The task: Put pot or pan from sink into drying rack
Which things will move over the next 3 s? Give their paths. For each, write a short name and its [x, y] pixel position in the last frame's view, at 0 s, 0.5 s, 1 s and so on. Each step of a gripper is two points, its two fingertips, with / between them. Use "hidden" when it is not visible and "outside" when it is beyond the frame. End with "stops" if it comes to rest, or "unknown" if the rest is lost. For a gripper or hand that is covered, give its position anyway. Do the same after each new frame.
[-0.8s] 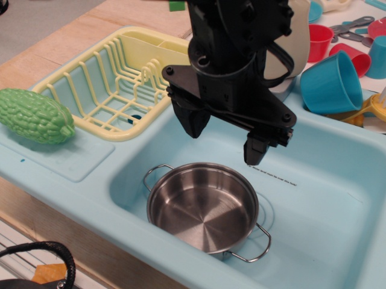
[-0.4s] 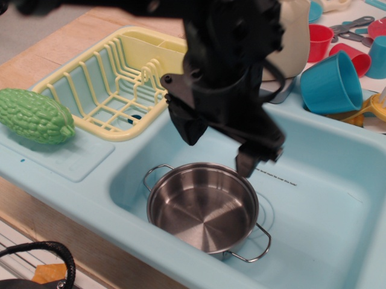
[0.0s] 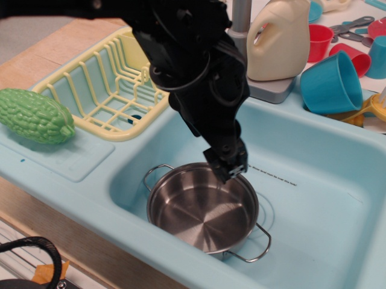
steel pot: [204, 211] [204, 211] [204, 211] [216, 188] [228, 164] [227, 134] [171, 76]
black gripper: [197, 136]/[223, 181] [206, 140]/[224, 181] [201, 164]/[217, 199] [204, 148]/[216, 173] [206, 132]/[215, 147] [198, 108]/[204, 116] [150, 55]/[154, 62]

